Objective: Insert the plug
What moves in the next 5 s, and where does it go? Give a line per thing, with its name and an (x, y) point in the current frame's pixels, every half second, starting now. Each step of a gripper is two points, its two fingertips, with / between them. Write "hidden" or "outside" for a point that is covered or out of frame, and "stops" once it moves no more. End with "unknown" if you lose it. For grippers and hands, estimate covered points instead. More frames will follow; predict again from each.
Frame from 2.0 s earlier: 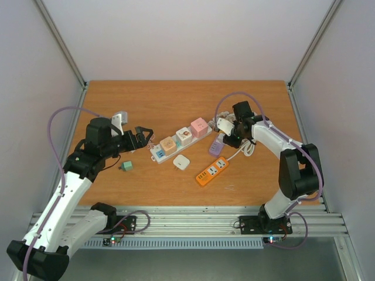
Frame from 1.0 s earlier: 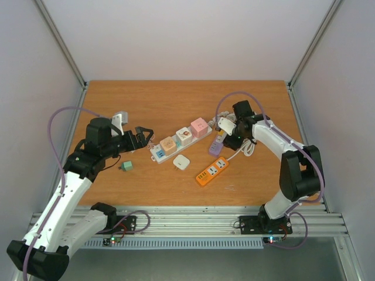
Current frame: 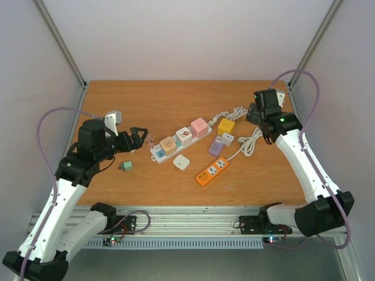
robot's right gripper: (253, 115)/(277, 113) (228, 140)/(245, 141) (226, 138)/(237, 141) (224, 136)/(233, 138) (224, 137)/(232, 139) (223, 138)/(231, 139) (222, 139)/(232, 141) (225, 131)/(237, 133) (225, 127)/(233, 128) (225, 129)/(231, 130) (225, 126)/(234, 129)

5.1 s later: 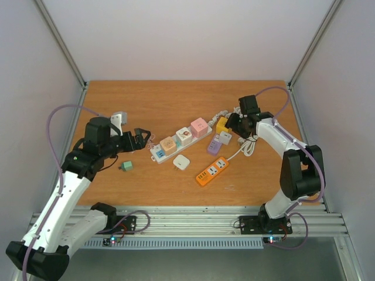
white square charger: (181, 162) (181, 162) (181, 162) (181, 163) (182, 163) (185, 163) (187, 158) (188, 151) (188, 149) (188, 144) (192, 132)
robot's left gripper: (131, 135)/(150, 133) (134, 136)/(153, 134) (132, 135)/(150, 132) (132, 135)/(150, 132) (132, 135)/(151, 133) (135, 137)/(153, 134) (151, 149)/(165, 144) (173, 151)/(181, 150) (183, 149)/(184, 149) (182, 146)/(184, 146) (188, 134)/(188, 133)
robot's right gripper: (225, 126)/(237, 128) (200, 148)/(213, 141) (180, 168)/(196, 157) (174, 167)/(189, 156) (175, 165)/(190, 156) (178, 165)/(189, 158) (180, 156)/(192, 150) (181, 143)/(195, 141) (181, 143)/(194, 142) (180, 139)/(198, 136) (190, 135)/(199, 128)

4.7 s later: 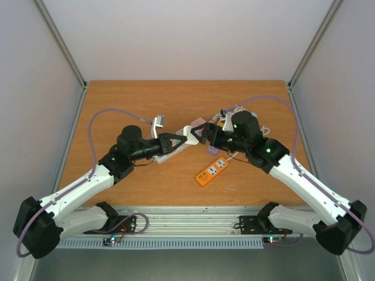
white square charger: (190, 135) (194, 129) (194, 131) (197, 135) hidden (224, 161) stops
robot's left gripper: (186, 139)/(187, 138) (188, 132)/(188, 132) (185, 133)/(185, 133) (162, 128)/(171, 127) (120, 128)/(142, 129) (119, 131)/(142, 133) stops
robot's right gripper: (190, 137)/(206, 133) (185, 131)/(188, 125) (186, 131)/(186, 129) (188, 132)/(189, 131) (215, 155)/(218, 155) (225, 159)/(228, 160) (221, 162)/(224, 164) stops

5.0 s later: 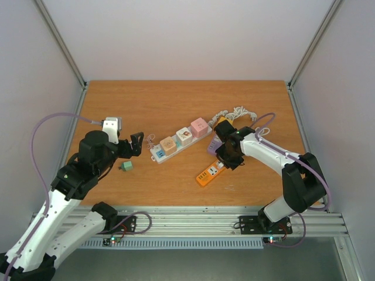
small green plug adapter: (127, 166) (127, 166) (127, 166) (127, 166) (127, 166) (127, 166) (127, 166) (127, 166) (129, 165) (137, 161) (150, 163)
robot's left gripper: (119, 132)/(143, 134) (119, 132)/(143, 133) (119, 131)/(142, 133) (119, 131)/(142, 133) (120, 132)/(144, 133) (126, 138)/(149, 135) (120, 161)/(135, 153) (120, 168)/(133, 161) (124, 166)/(133, 161) (130, 161)/(138, 155) (145, 163)/(152, 155)
robot's right gripper: (222, 163)/(225, 165) (223, 162)/(226, 163) (222, 164)/(225, 165) (221, 165)/(224, 166) (218, 160)/(232, 167) (220, 147)/(242, 151) (210, 152)/(226, 150) (208, 151)/(223, 148) (207, 149)/(222, 145) (193, 143)/(206, 137) (162, 170)/(165, 153)

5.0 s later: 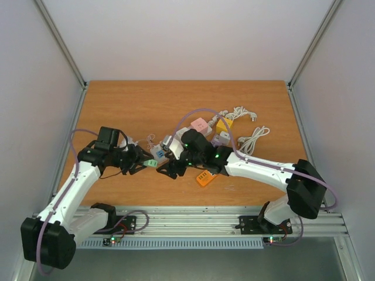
small green plug adapter: (151, 163) (152, 164) (155, 162) (173, 143) hidden hidden hidden hidden hidden hidden hidden
robot's left gripper: (147, 164)/(153, 157) (151, 167)/(156, 158) (151, 167)/(157, 156) (148, 155)/(155, 140) (130, 144)/(143, 135) (118, 152)/(136, 147) stops
robot's right gripper: (160, 173)/(163, 155) (153, 173)/(152, 163) (154, 171)/(154, 165) (161, 163)/(162, 156) (214, 123)/(220, 122) (226, 120)/(232, 119) (225, 121)/(231, 121) (223, 122)/(229, 122) stops

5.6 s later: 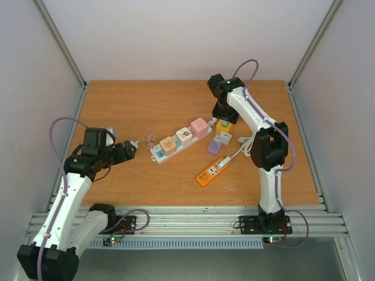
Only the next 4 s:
white charger with pink cable: (132, 147) (132, 146) (131, 146) (130, 144) (129, 143) (129, 142) (130, 139) (140, 130) (161, 119)
robot's left gripper: (118, 154)/(136, 149) (117, 157)/(136, 148) (122, 153)/(138, 139) (124, 148)/(140, 139) (123, 142)/(140, 137) (122, 144)/(137, 143) (126, 141)/(135, 141) (139, 125)/(148, 125) (161, 118)/(167, 121)
robot's right gripper: (221, 120)/(233, 120) (221, 115)/(237, 114) (212, 123)/(227, 120) (208, 132)/(220, 129) (206, 134)/(218, 131) (204, 137)/(215, 134) (204, 136)/(214, 134) (198, 133)/(209, 128) (180, 131)/(189, 122)

